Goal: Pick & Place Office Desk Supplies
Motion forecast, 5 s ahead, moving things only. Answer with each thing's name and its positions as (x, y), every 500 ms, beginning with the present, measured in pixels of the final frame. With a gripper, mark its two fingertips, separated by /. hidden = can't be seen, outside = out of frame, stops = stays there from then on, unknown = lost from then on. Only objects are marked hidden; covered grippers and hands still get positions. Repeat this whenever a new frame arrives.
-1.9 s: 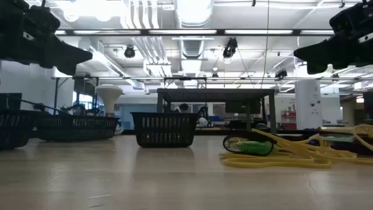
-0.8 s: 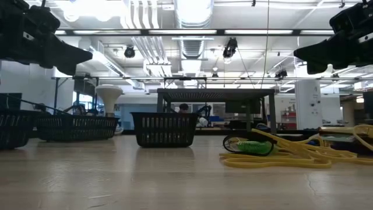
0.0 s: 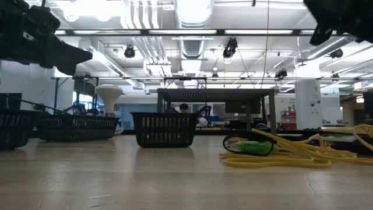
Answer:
black slotted plastic basket: (165, 130) (165, 130) (165, 130) (165, 130) (178, 102) (210, 33) (239, 64) (244, 78) stops
robot's left gripper: (93, 58)/(92, 57) (93, 58)/(92, 57) (93, 58)/(92, 57) (93, 58)/(92, 57) (93, 59)/(92, 59) (94, 64)/(93, 63) (95, 63)/(94, 63) (96, 63)/(95, 62) (98, 62)/(97, 61) (98, 62)/(97, 61) (102, 73)/(102, 73)
robot's right gripper: outside/(303, 0) (262, 20)/(261, 22) (188, 61)/(184, 70) (167, 120)/(166, 122) (182, 94)/(182, 95) (218, 9)/(218, 9) (246, 71)/(246, 71) (250, 80)/(250, 80) (245, 65)/(244, 65) (208, 9)/(207, 12) (200, 43)/(198, 44)

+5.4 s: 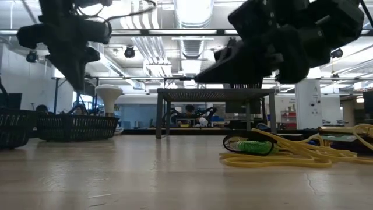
black slotted plastic basket: (77, 128) (79, 128) (79, 116) (95, 87) (173, 44) (191, 70) (197, 77) (199, 79) stops
robot's left gripper: (80, 91)/(77, 91) (58, 113)/(44, 117) (65, 123)/(63, 124) (89, 59)/(89, 58) (178, 36)/(178, 35) (192, 71)/(192, 71) (197, 71)/(199, 71) (182, 39)/(184, 37) (147, 76)/(147, 76) (173, 74)/(173, 74) (182, 79)/(182, 79)
robot's right gripper: (199, 81)/(197, 81) (203, 85)/(201, 85) (206, 89)/(204, 89) (206, 88)/(204, 88) (214, 81)/(211, 82) (221, 87)/(217, 87) (220, 85)/(217, 86) (221, 85)/(218, 86) (216, 73)/(213, 73) stops

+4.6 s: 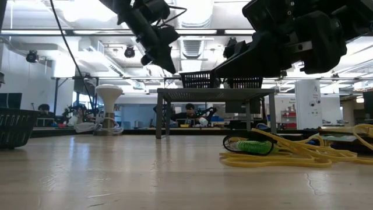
black slotted plastic basket: (199, 79) (203, 79) (207, 79) stops
black slotted plastic basket: (7, 128) (7, 128) (7, 128) (7, 128) (7, 128) (7, 128) (21, 127) (56, 86) (102, 48) (165, 71) (168, 80)
robot's left gripper: (175, 73)/(175, 73) (186, 76)/(186, 76) (187, 74)/(187, 74) (143, 41)/(143, 41) (10, 33)/(6, 31) outside outside outside (105, 38)/(104, 38) (164, 71)/(164, 71) (168, 79)/(168, 79)

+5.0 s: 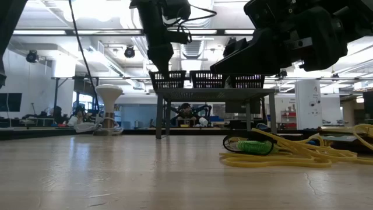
black slotted plastic basket: (168, 80) (169, 80) (170, 80) (170, 80) (172, 80) (174, 80) stops
yellow Crayola crayon box: (294, 134) (294, 134) (294, 134) (294, 134) (294, 134) (294, 134) (294, 134) (294, 134) (294, 134) (286, 133) (266, 128)
robot's left gripper: (168, 79)/(168, 79) (180, 66)/(180, 68) (135, 48)/(137, 50) (150, 82)/(150, 82) (158, 79)/(158, 79) (144, 68)/(144, 68) (146, 57)/(146, 57) (168, 114)/(168, 114) (219, 133)/(219, 133) (238, 147)/(238, 147) (232, 145)/(232, 145)
robot's right gripper: (216, 69)/(213, 70) (216, 69)/(213, 70) (218, 73)/(215, 74) (217, 72)/(214, 72) (217, 72)/(214, 73) (212, 65)/(210, 65) (227, 59)/(227, 60) (279, 89)/(276, 96) (276, 110)/(275, 125) (272, 124)/(272, 143) (259, 115)/(258, 132)

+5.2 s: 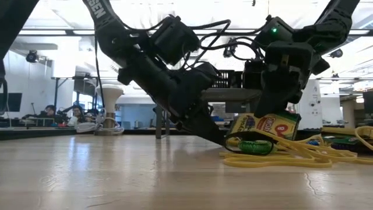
yellow Crayola crayon box: (264, 127) (253, 121) (217, 68) (201, 40) (196, 38) (193, 37) (181, 39) (177, 57) (178, 69) (177, 73) (177, 73)
robot's left gripper: (223, 143)/(223, 143) (205, 120)/(205, 120) (167, 64)/(167, 64) (179, 43)/(178, 30) (191, 39)/(192, 28) (189, 34)/(189, 32) (178, 15)/(178, 14) (178, 59)/(178, 58) (176, 64)/(177, 63) (175, 69)/(176, 68) (175, 71)/(176, 68)
robot's right gripper: (257, 117)/(256, 128) (249, 112)/(249, 113) (225, 43)/(225, 45) (201, 35)/(201, 37) (203, 38)/(203, 39) (202, 48)/(201, 50) (209, 52)/(208, 56) stops

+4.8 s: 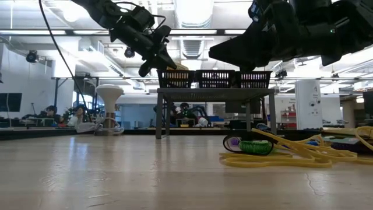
yellow Crayola crayon box: (177, 73) (177, 73) (176, 72) (176, 73) (176, 74) (176, 74) (176, 81) stops
robot's left gripper: (175, 71)/(176, 68) (174, 72)/(176, 69) (174, 71)/(178, 66) (174, 72)/(180, 64) (174, 71)/(182, 61) (178, 66)/(184, 57) (185, 58)/(191, 50) (184, 58)/(189, 50) (166, 51)/(169, 49) (133, 91)/(137, 85) (132, 94)/(136, 89)
robot's right gripper: (210, 52)/(209, 55) (210, 52)/(209, 54) (210, 52)/(209, 55) (210, 52)/(209, 55) (210, 53)/(209, 55) (210, 53)/(209, 55) (210, 53)/(209, 56) (211, 59)/(210, 61) (226, 49)/(224, 51) (259, 94)/(257, 96) (241, 135)/(240, 132)

